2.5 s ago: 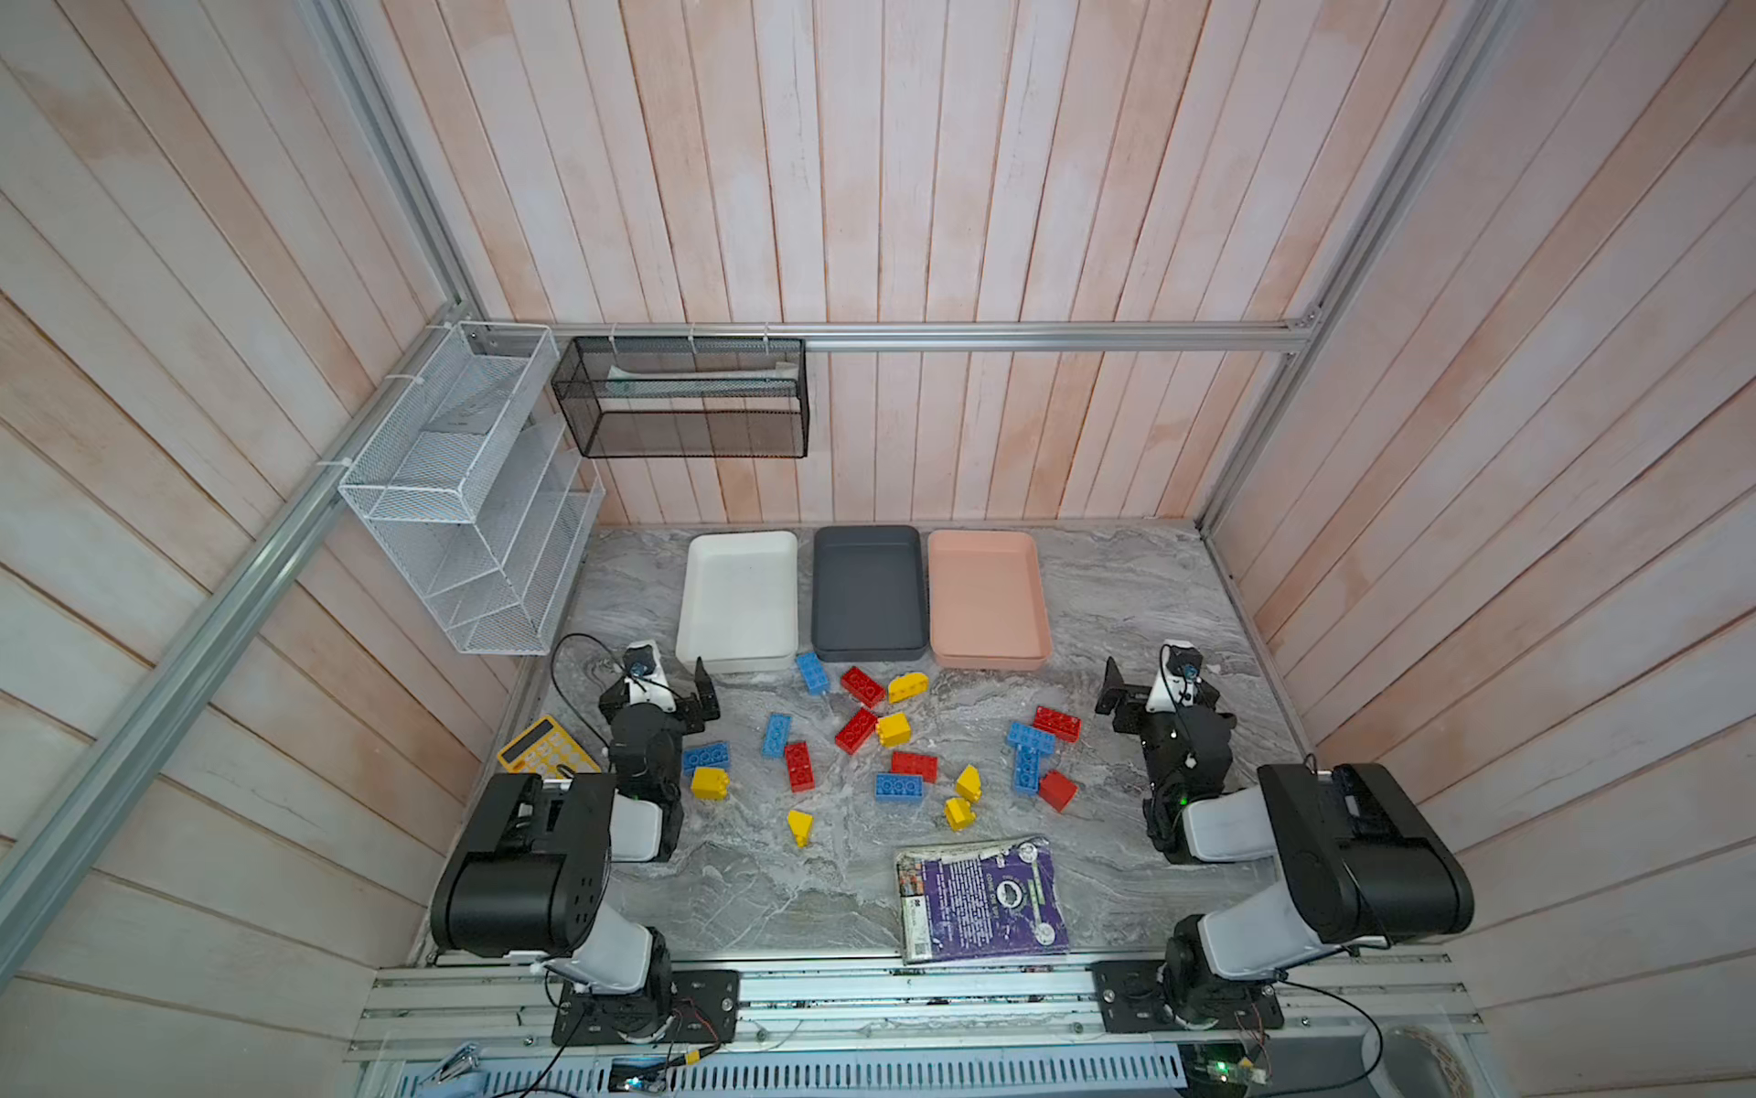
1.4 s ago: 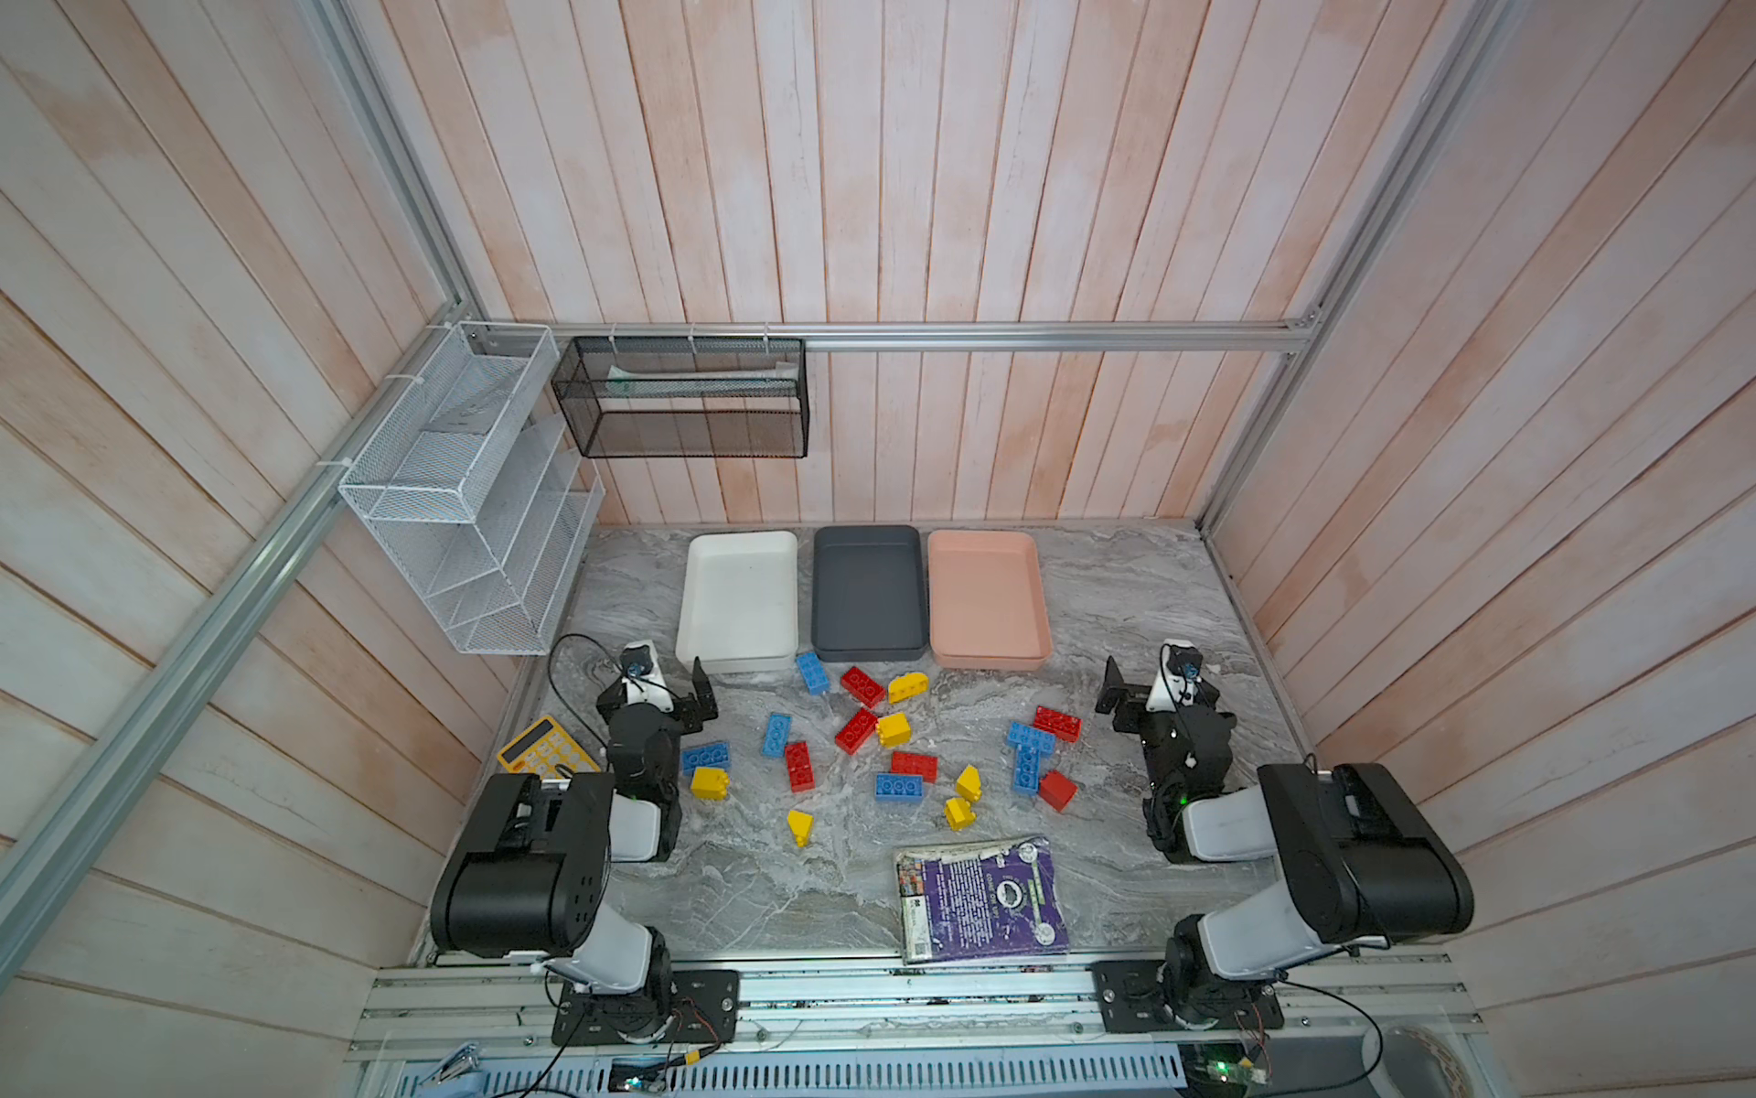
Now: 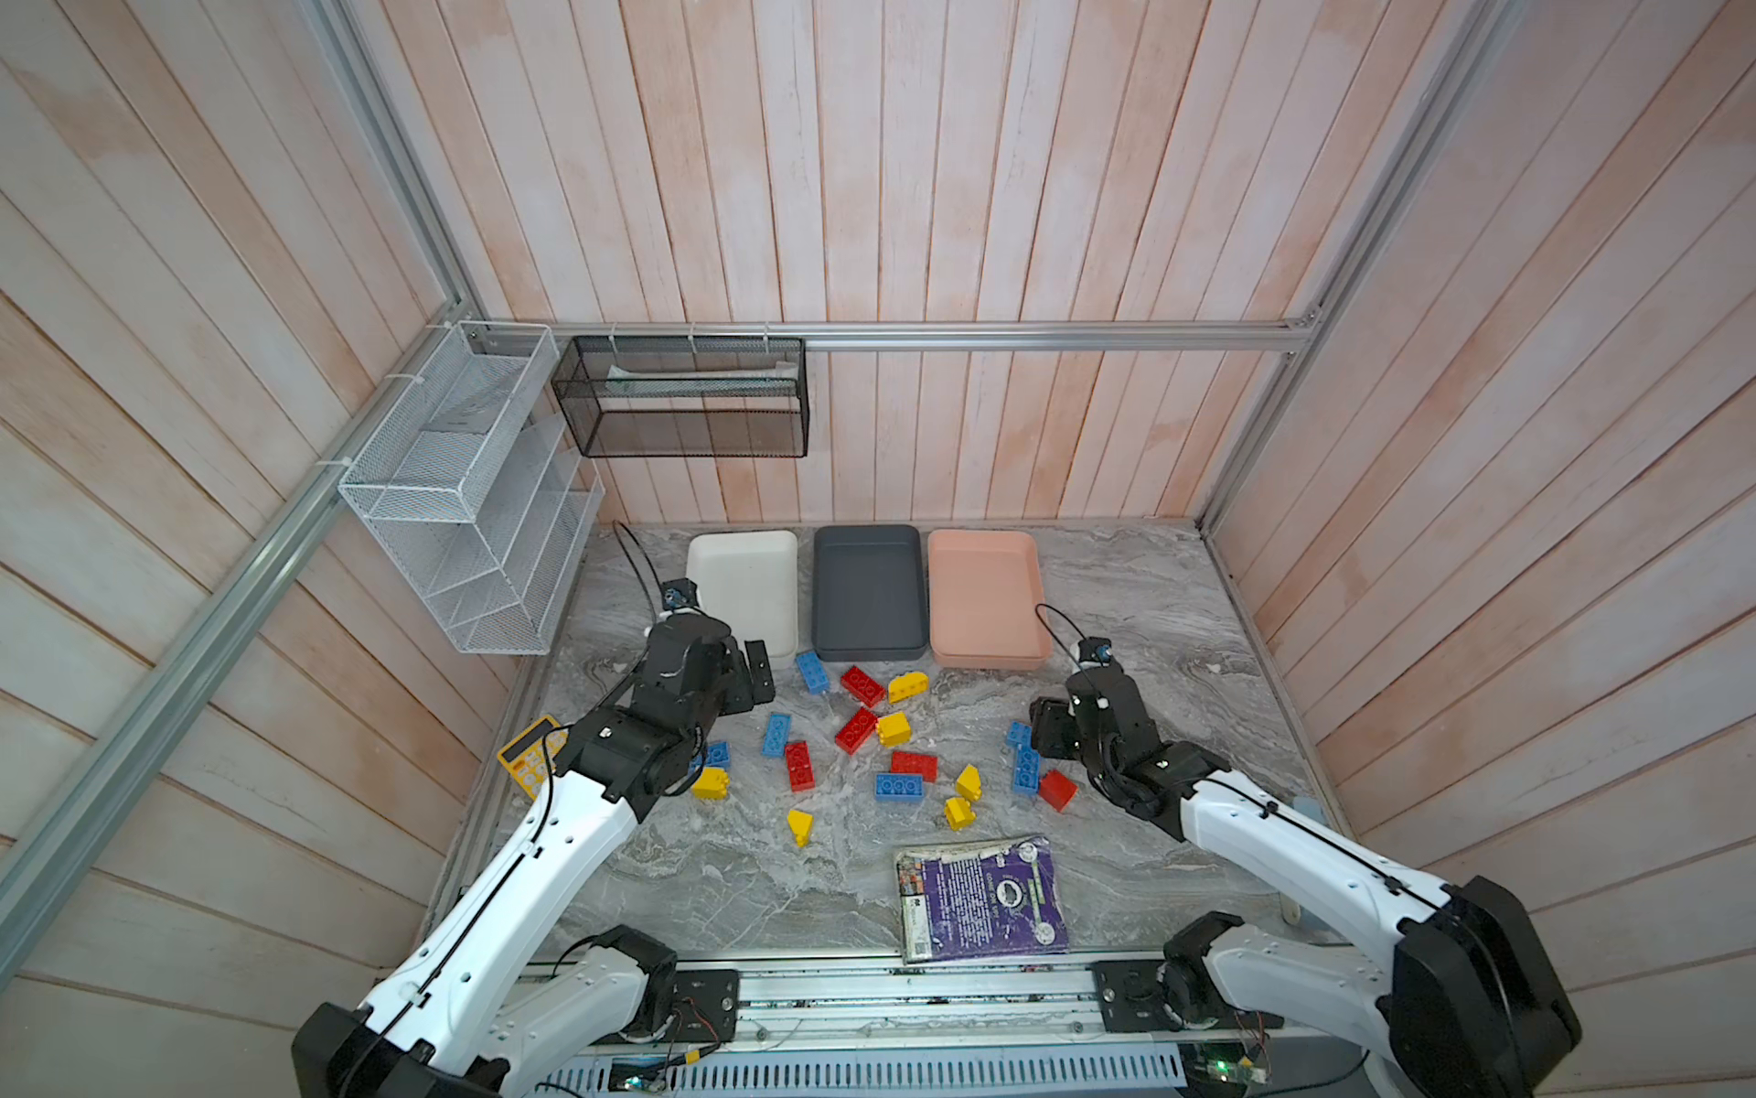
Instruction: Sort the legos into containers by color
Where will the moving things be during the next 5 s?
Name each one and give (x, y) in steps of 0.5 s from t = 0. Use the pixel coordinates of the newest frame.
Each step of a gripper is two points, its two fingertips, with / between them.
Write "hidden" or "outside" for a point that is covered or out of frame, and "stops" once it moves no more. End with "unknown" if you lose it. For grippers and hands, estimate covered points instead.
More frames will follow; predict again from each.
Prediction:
blue lego brick: (1026, 771) (1026, 771) (1024, 769) (1019, 753) (1013, 733) (999, 649) (993, 618) stops
robot's left gripper: (683, 666)/(759, 653) (697, 686)/(771, 680) (697, 683)/(772, 678) (698, 684)/(773, 679) (697, 683)/(772, 679) (697, 683)/(772, 679) (701, 686)/(775, 682) (711, 691)/(782, 688) (752, 738)/(814, 733) (768, 769)/(827, 763) (786, 770)/(818, 768)
robot's right gripper: (1033, 708)/(1074, 713) (1003, 745)/(1044, 748) (995, 749)/(1035, 751) (1005, 747)/(1022, 748) (996, 712)/(1011, 713) (989, 617)/(1003, 618) (979, 588)/(1005, 590) (978, 583)/(1013, 586) (988, 634)/(1033, 636) (1000, 683)/(1044, 685) (1001, 689)/(1044, 692)

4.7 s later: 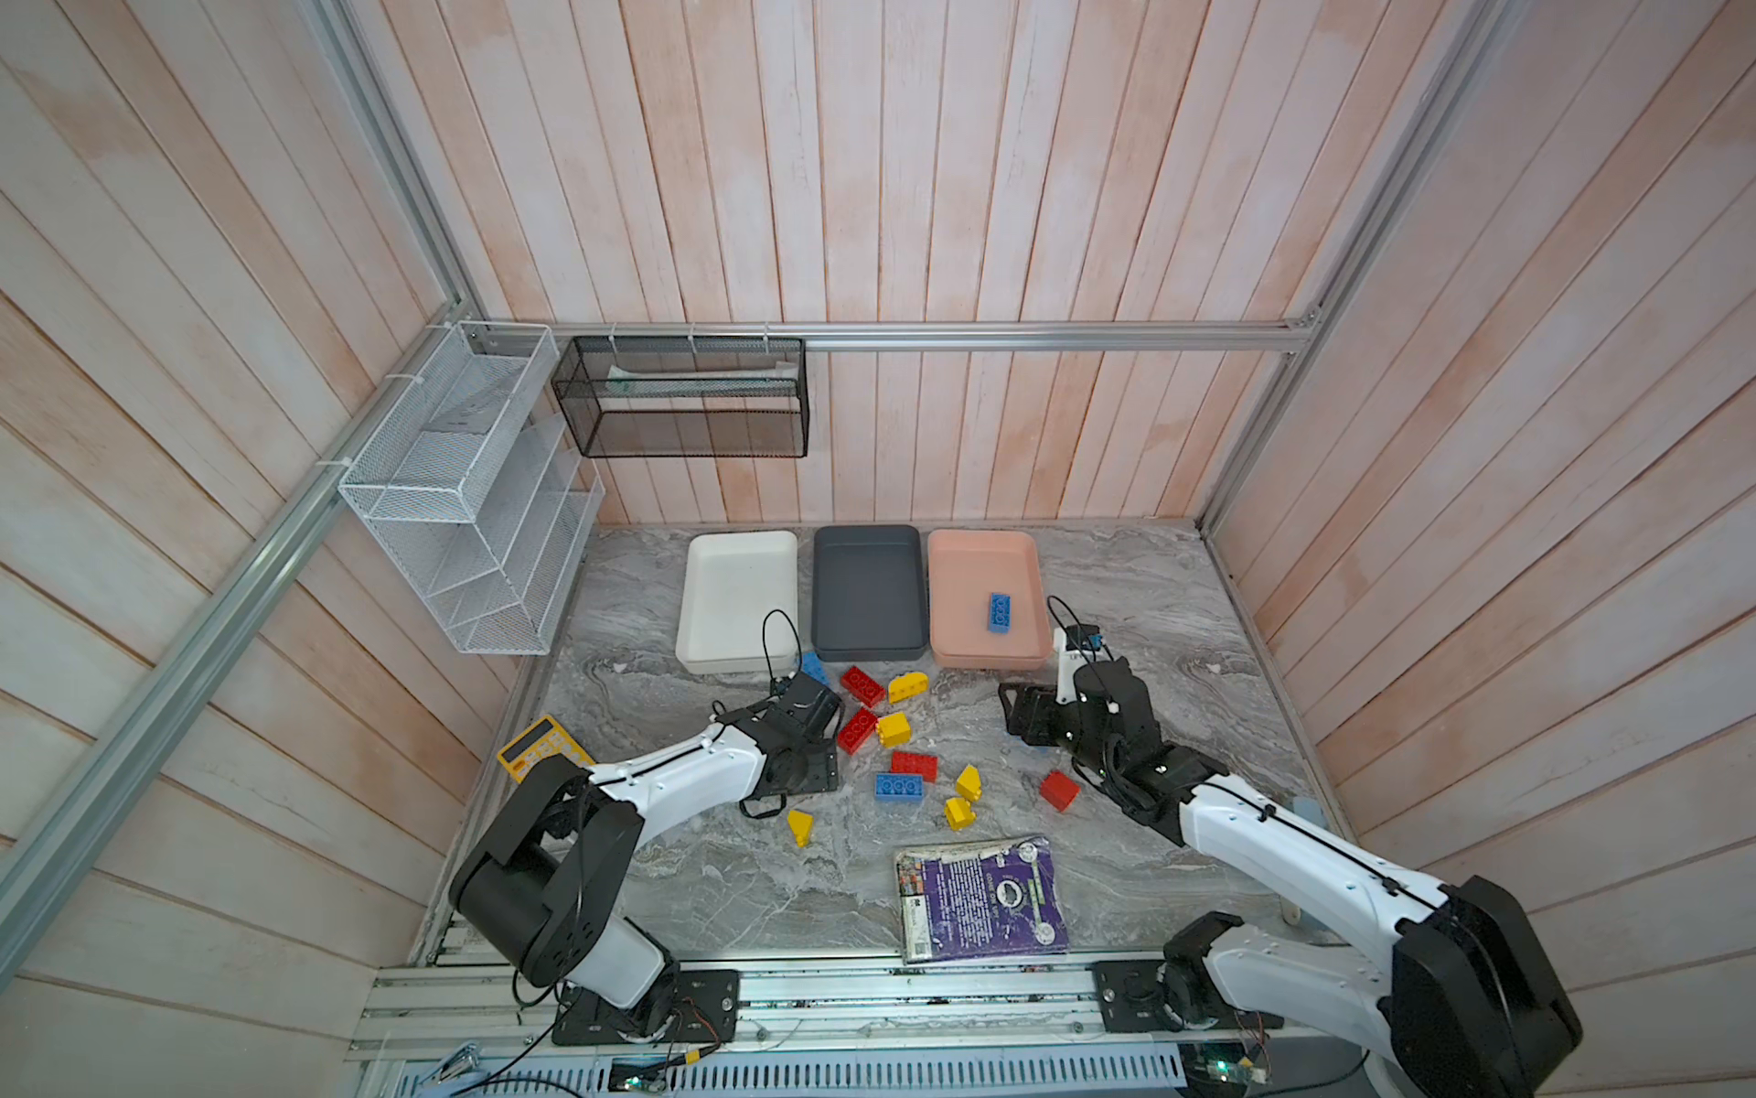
robot's left gripper: (770, 776)/(825, 771) (793, 767)/(814, 766) (821, 681)/(842, 680) (849, 597)/(868, 596) (853, 600)/(872, 600) (839, 593)/(880, 591) (789, 605)/(843, 604) (738, 681)/(803, 683) (744, 695)/(807, 698) stops
robot's right gripper: (1001, 688)/(1044, 691) (1002, 689)/(1044, 693) (1002, 688)/(1043, 691) (1003, 692)/(1043, 695) (996, 697)/(1037, 699) (992, 695)/(1034, 696) (1012, 684)/(1072, 697) (1020, 690)/(1073, 707) (1003, 712)/(1064, 737) (994, 710)/(1048, 732) (991, 714)/(1033, 728)

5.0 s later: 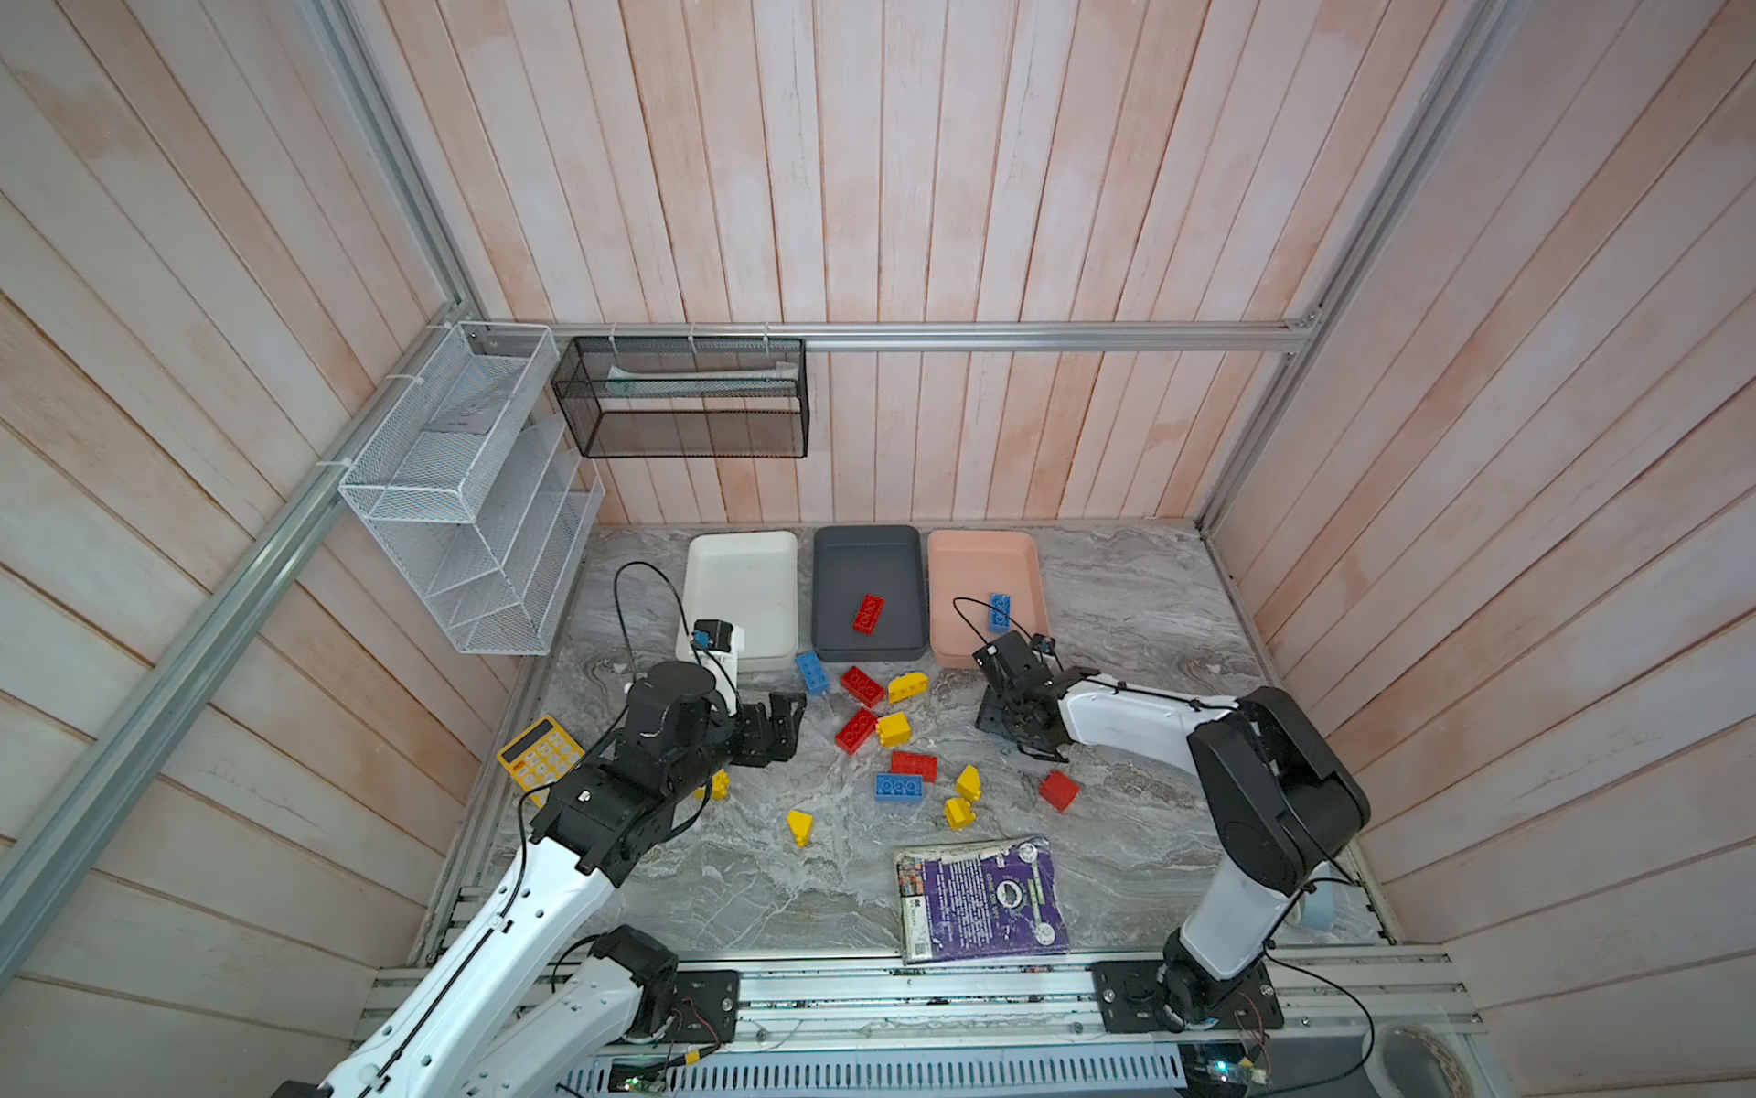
robot's left gripper: (741, 696)/(804, 700) (741, 696)/(804, 700) (741, 697)/(804, 701) (741, 699)/(805, 702) (740, 702)/(802, 704) (744, 722)/(805, 723) (744, 754)/(800, 753) (757, 753)/(802, 754) (771, 738)/(791, 739) (803, 691)/(824, 693) (896, 612)/(916, 614)
robot's right gripper: (991, 714)/(1033, 728) (984, 680)/(1027, 691) (977, 597)/(1018, 605) (958, 595)/(1003, 602) (963, 584)/(1016, 593) (999, 623)/(1057, 629) (987, 707)/(1036, 707) (980, 709)/(1024, 710) (979, 710)/(1023, 710) (988, 709)/(1033, 711) (1027, 696)/(1074, 704)

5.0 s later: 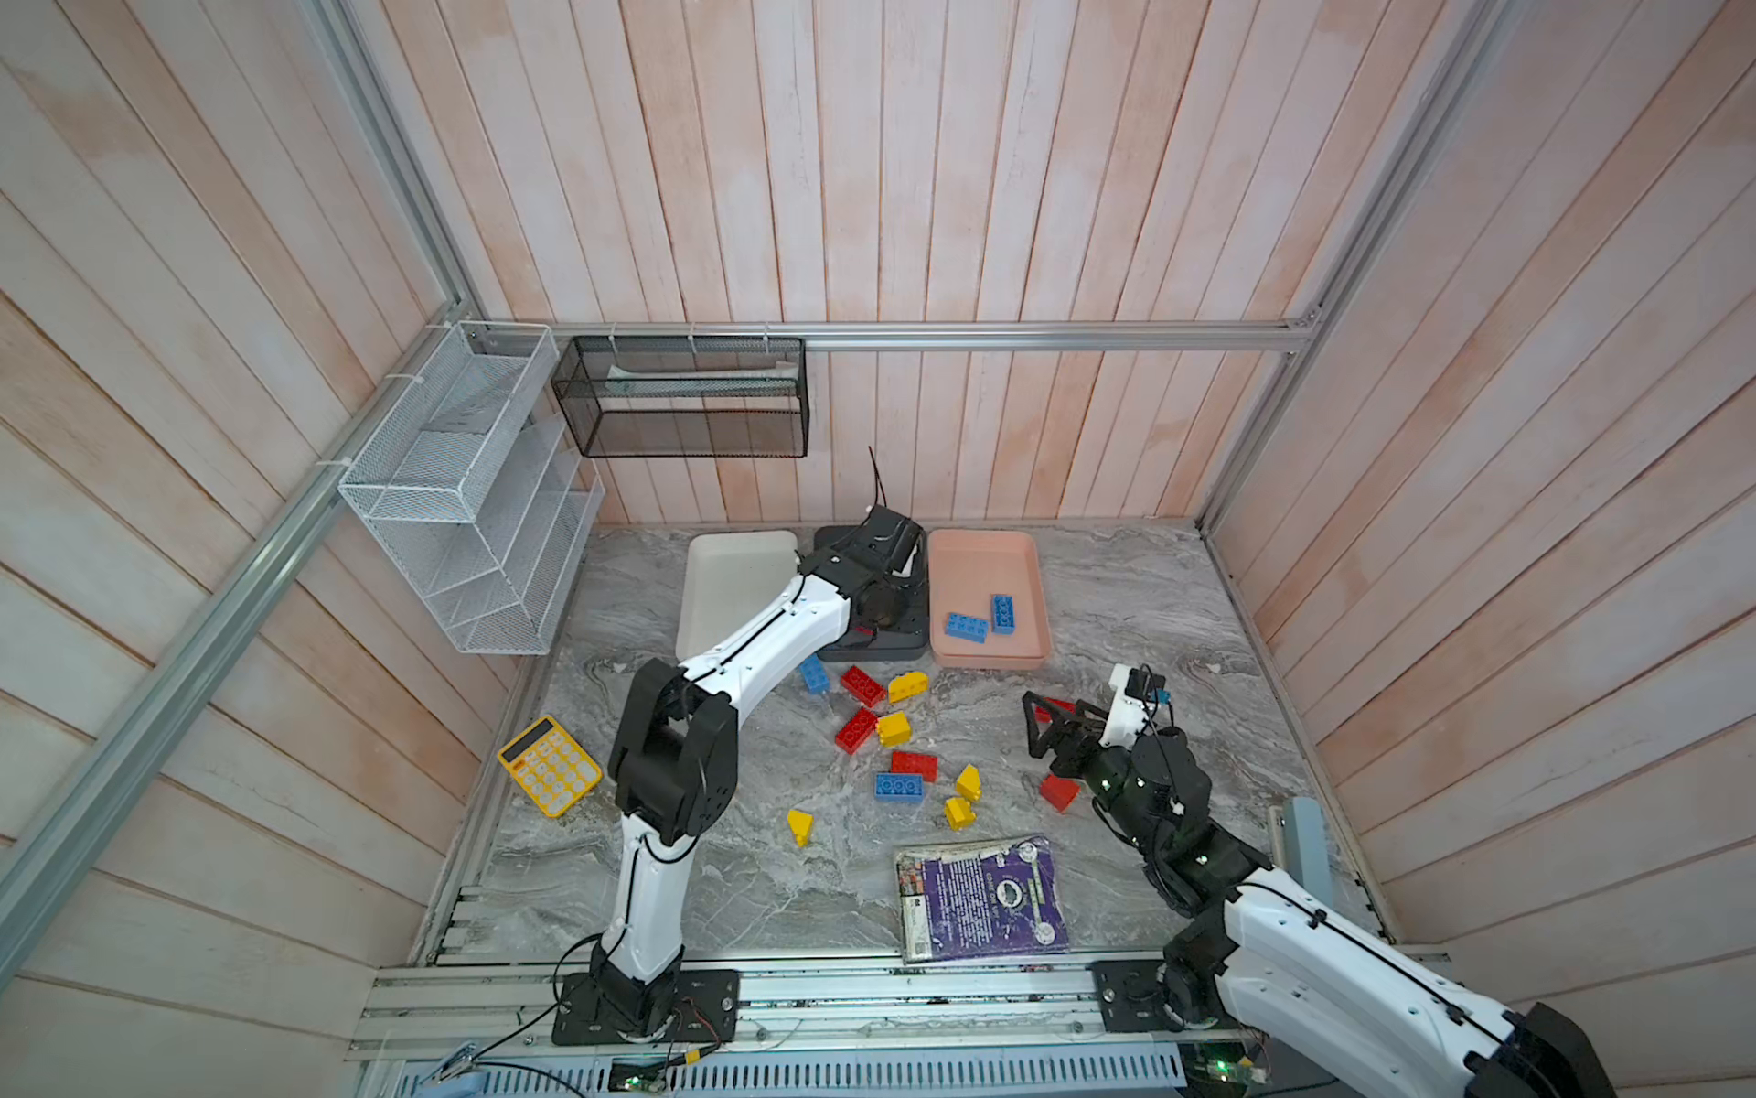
robot's left gripper: (902, 612)/(922, 614) (975, 590)/(993, 592) (971, 590)/(992, 590) (943, 569)/(986, 568) (829, 538)/(885, 541) (740, 643)/(799, 647) (701, 684)/(763, 685) (688, 695)/(751, 695) stops
robot's right gripper: (1028, 695)/(1076, 704) (1035, 695)/(1083, 707) (1033, 698)/(1082, 711) (1002, 688)/(1052, 694) (938, 698)/(994, 688) (890, 746)/(950, 728) (876, 775)/(941, 769) (864, 769)/(923, 769) (864, 781)/(917, 779) (872, 783)/(917, 779) (852, 738)/(898, 732)

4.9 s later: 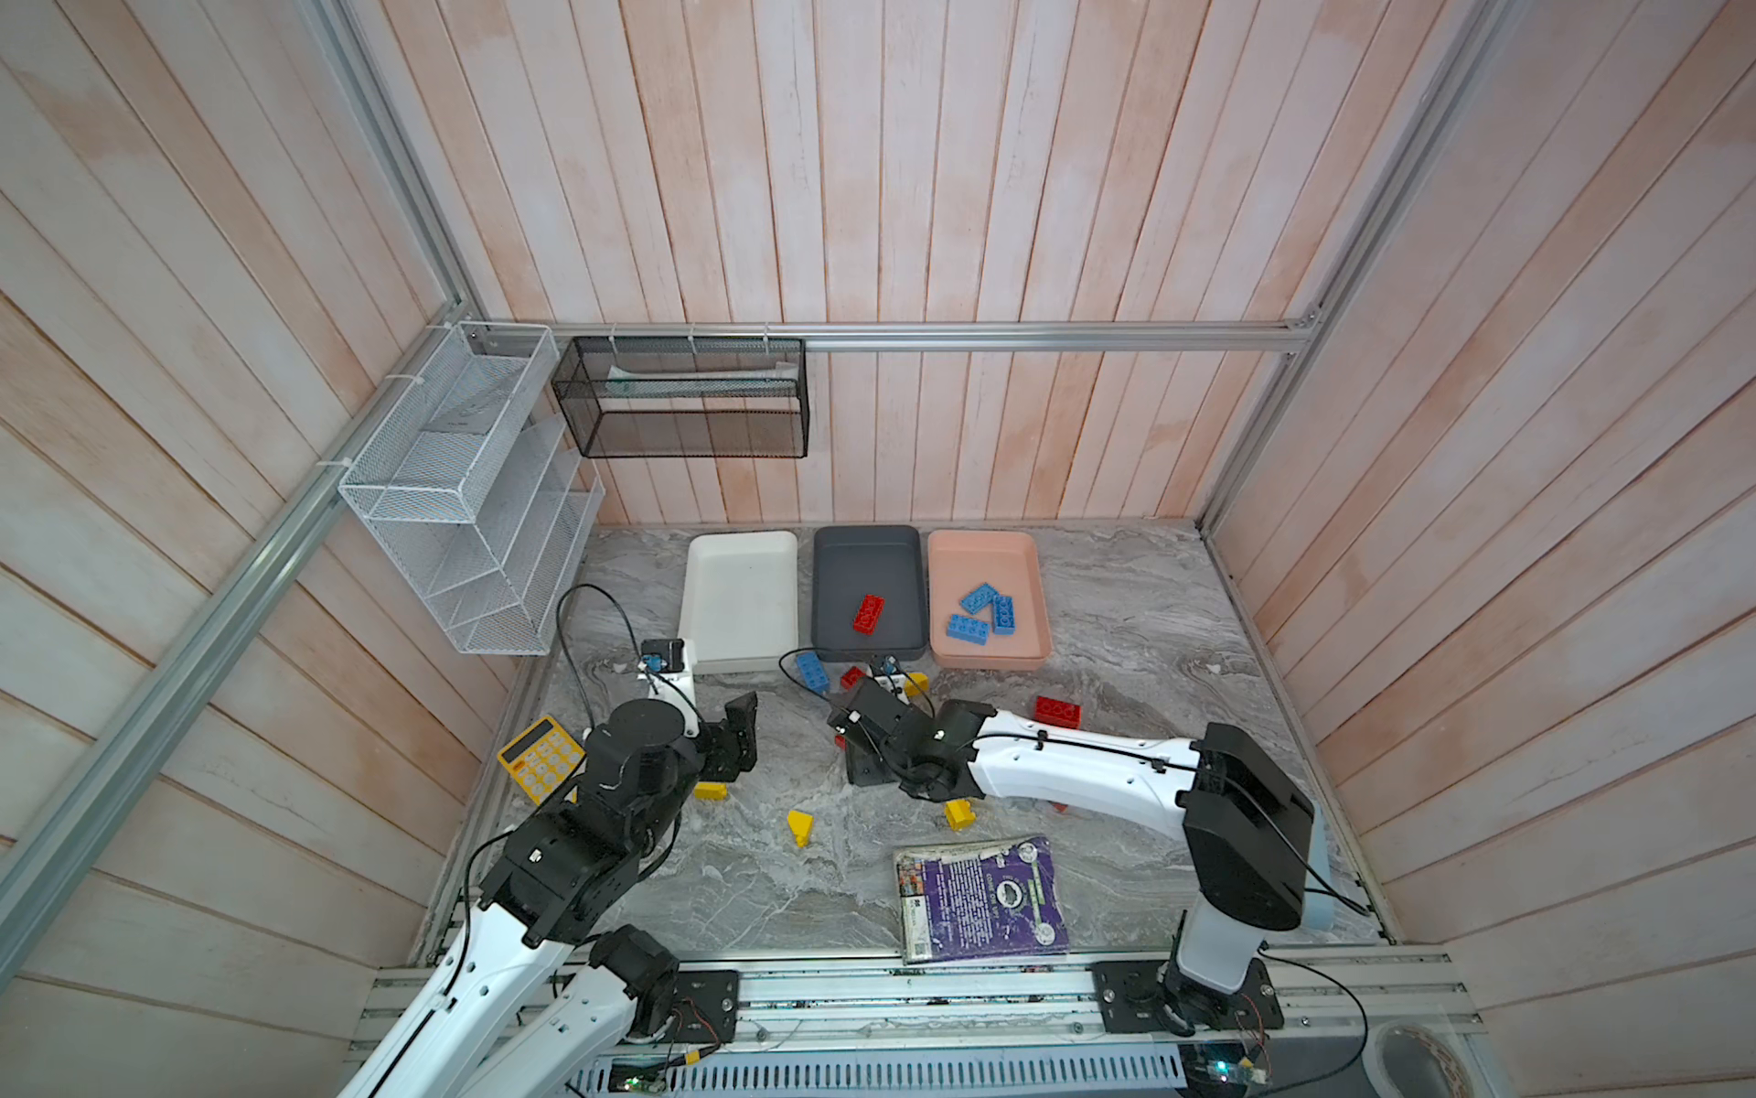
robot's left gripper: (692, 697)/(755, 698) (705, 700)/(767, 702) (710, 701)/(771, 703) (709, 702)/(770, 703) (700, 711)/(760, 708) (673, 737)/(736, 725) (672, 761)/(733, 745) (682, 759)/(735, 747) (688, 759)/(731, 750) (707, 694)/(750, 685) (803, 612)/(845, 608)
robot's right gripper: (854, 749)/(899, 743) (908, 680)/(952, 679) (945, 604)/(985, 608) (945, 568)/(995, 576) (972, 584)/(1024, 593) (940, 701)/(993, 698) (907, 744)/(954, 731) (904, 748)/(951, 735) (903, 750)/(950, 737) (905, 745)/(951, 733) (923, 736)/(972, 727)

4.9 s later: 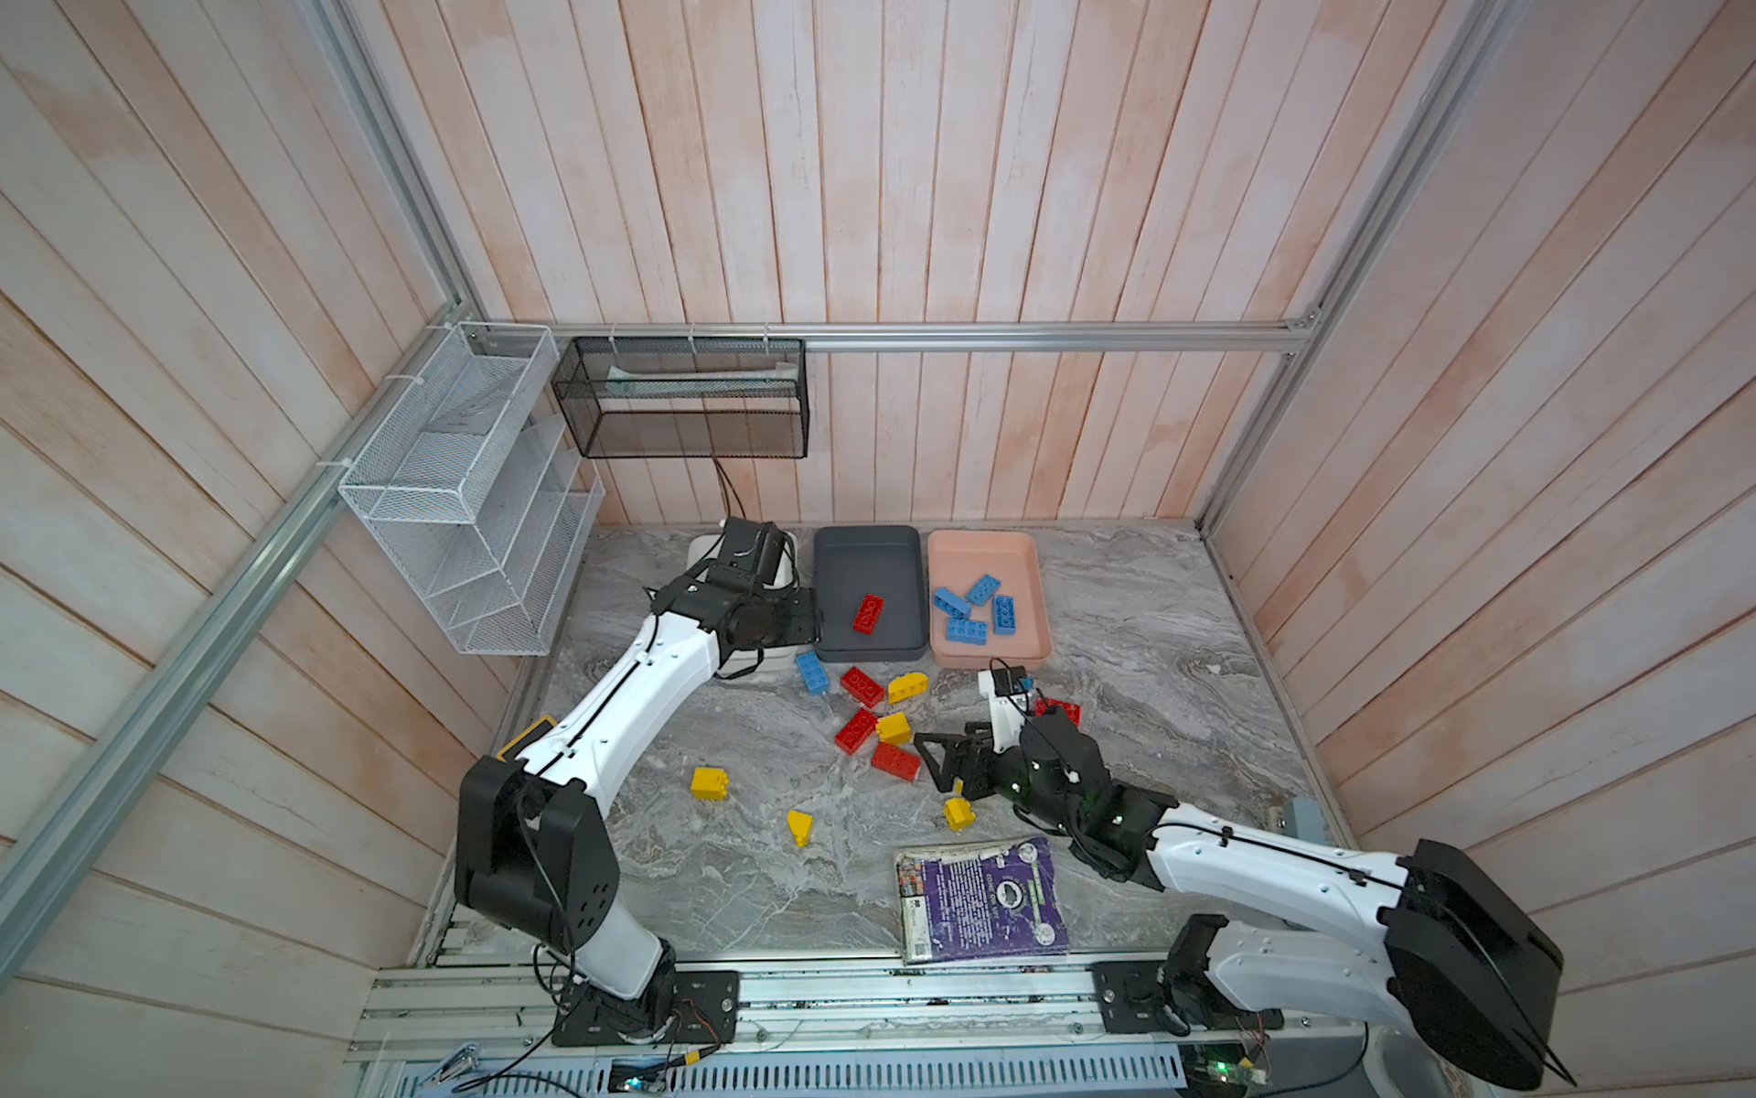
robot's left gripper: (779, 624)/(822, 619) (910, 584)/(948, 584) (965, 577)/(1000, 577) (963, 574)/(1006, 573) (923, 561)/(973, 560) (770, 598)/(827, 591) (672, 665)/(740, 658) (670, 683)/(739, 675) stops
robot's right gripper: (917, 737)/(965, 728) (946, 720)/(998, 713) (945, 700)/(999, 690) (946, 707)/(1001, 696) (953, 689)/(1009, 676) (883, 702)/(937, 680) (827, 694)/(863, 679) (802, 696)/(839, 681) stops

